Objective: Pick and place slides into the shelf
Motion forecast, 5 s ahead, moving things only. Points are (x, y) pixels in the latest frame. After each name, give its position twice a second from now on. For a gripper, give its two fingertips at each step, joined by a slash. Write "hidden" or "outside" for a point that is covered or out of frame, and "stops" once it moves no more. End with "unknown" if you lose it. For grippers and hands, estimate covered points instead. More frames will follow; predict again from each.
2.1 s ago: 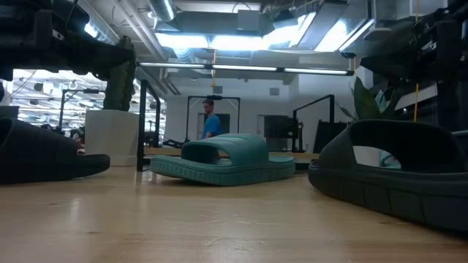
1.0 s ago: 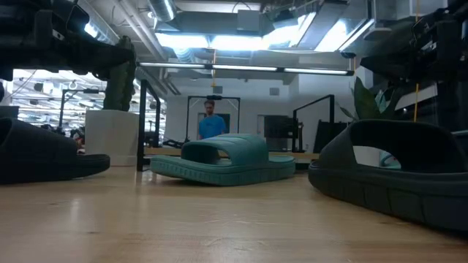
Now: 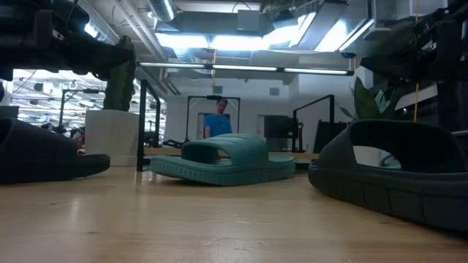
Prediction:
robot's left gripper: (134, 54)/(134, 54) (134, 54)/(134, 54) (134, 54)/(134, 54) (134, 54)/(134, 54) (134, 54)/(134, 54) (134, 54)/(134, 54) (134, 55)/(134, 55) (135, 46)/(135, 46) (156, 37)/(156, 37) (174, 36)/(174, 36) (174, 21)/(174, 21)
robot's right gripper: (362, 58)/(362, 59) (362, 58)/(362, 59) (362, 58)/(362, 59) (362, 58)/(362, 59) (362, 58)/(362, 59) (362, 62)/(362, 63) (362, 65)/(361, 65) (361, 70)/(361, 71) (362, 64)/(362, 64) (363, 57)/(363, 57) (362, 66)/(362, 67)

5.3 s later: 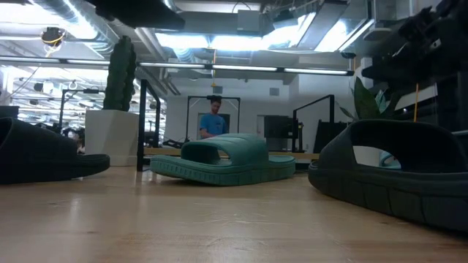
teal slide sandal: (223, 161) (223, 161) (223, 161) (223, 161) (223, 161) (223, 161) (223, 161) (223, 161) (226, 160) (232, 157) (235, 151)
robot's left gripper: (186, 25)/(186, 25) (208, 38)/(208, 38) (209, 40)/(209, 40) (215, 51)/(215, 51) (211, 59)/(211, 64) (215, 94)/(212, 105) (219, 119)/(213, 134) (211, 132)/(204, 147) (209, 145)/(203, 160) (213, 139)/(208, 153) (229, 121)/(229, 121)
robot's right gripper: (363, 71)/(363, 72) (364, 71)/(364, 71) (365, 71)/(365, 71) (368, 83)/(368, 83) stops

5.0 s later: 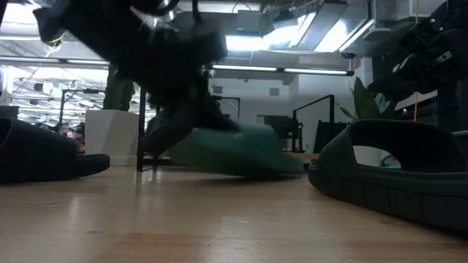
teal slide sandal: (235, 151) (244, 134) (253, 116) (263, 107) (270, 116) (270, 128) (275, 133) (285, 136) (294, 139) stops
robot's left gripper: (229, 121)/(229, 121) (248, 45)/(248, 45) (250, 65)/(250, 65) (255, 79)/(255, 79) (268, 97)/(268, 97) (270, 106)/(270, 106) (281, 118)/(281, 119) (293, 114)/(296, 120) (300, 114)/(304, 119) (301, 111)/(305, 117) (284, 122)/(284, 123)
robot's right gripper: (369, 86)/(369, 86) (369, 86)/(369, 87) (366, 88)/(366, 88) (365, 90)/(364, 90) (365, 90)/(365, 90) (366, 94)/(366, 94) stops

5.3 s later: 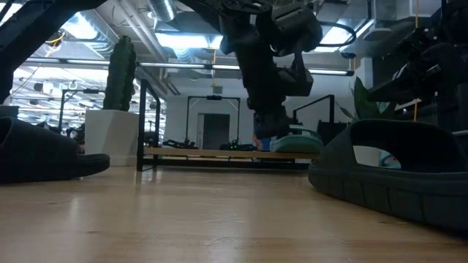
robot's left gripper: (276, 131)/(276, 131) (276, 139)/(276, 139) (280, 140)/(280, 140) (287, 138)/(287, 138) (283, 79)/(283, 79) (266, 34)/(266, 34) (234, 46)/(234, 46) (209, 37)/(209, 37) stops
robot's right gripper: (367, 96)/(367, 96) (367, 96)/(367, 96) (367, 96)/(367, 96) (367, 96)/(367, 96) (365, 81)/(365, 81) (370, 49)/(369, 50) (373, 41)/(372, 41) (361, 84)/(361, 84) (380, 86)/(380, 86) (430, 132)/(430, 131) (458, 122)/(458, 122)

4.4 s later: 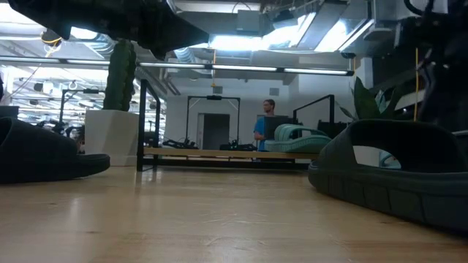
robot's right gripper: (424, 125)/(424, 125) (455, 120)/(455, 120) (443, 132)/(440, 128) (431, 155)/(429, 144) (422, 158)/(424, 148) (421, 157)/(423, 148) (423, 156)/(423, 156) (429, 152)/(430, 150) (433, 152)/(431, 146) (439, 131)/(436, 126) (436, 132)/(434, 127)

